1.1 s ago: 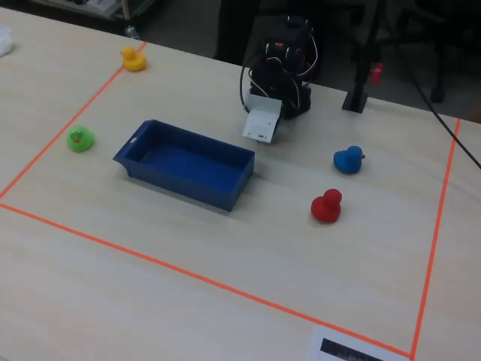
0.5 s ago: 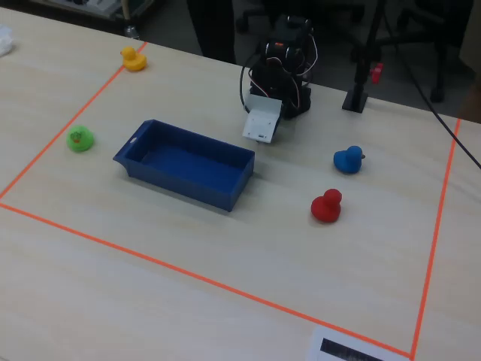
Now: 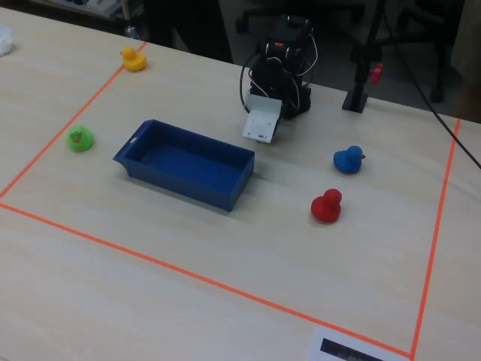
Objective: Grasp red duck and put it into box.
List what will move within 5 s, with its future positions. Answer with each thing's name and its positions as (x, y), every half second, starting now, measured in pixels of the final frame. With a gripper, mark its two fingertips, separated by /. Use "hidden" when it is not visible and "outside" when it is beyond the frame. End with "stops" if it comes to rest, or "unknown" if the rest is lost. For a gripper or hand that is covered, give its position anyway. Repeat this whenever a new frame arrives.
red duck: (326, 207) (326, 207) (326, 207) (326, 207) (326, 207) (326, 207) (326, 207) (325, 207) (323, 208) (269, 183) (215, 159)
gripper: (260, 143)/(260, 143) (260, 143)/(260, 143) (260, 143)/(260, 143) (260, 143)/(260, 143) (260, 144)/(266, 145) (280, 149)/(290, 149) (326, 167)/(355, 164) (315, 201)/(345, 199) (307, 206)/(336, 207) (308, 208)/(314, 208) (273, 197)/(279, 198)

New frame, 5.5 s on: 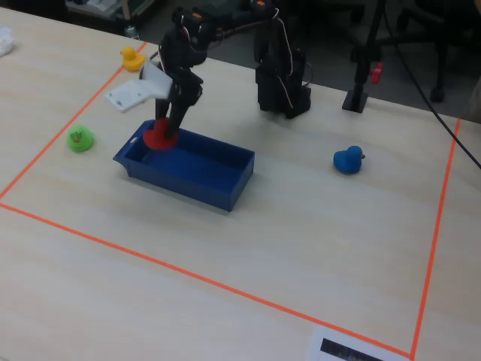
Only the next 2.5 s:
red duck: (161, 135) (175, 134) (191, 155) (198, 170) (203, 173) (207, 176)
gripper: (160, 135)/(163, 138) (177, 131)/(180, 134) (184, 134)/(188, 137) (184, 135)/(195, 144) (252, 119)/(252, 119) (265, 139)/(265, 139)

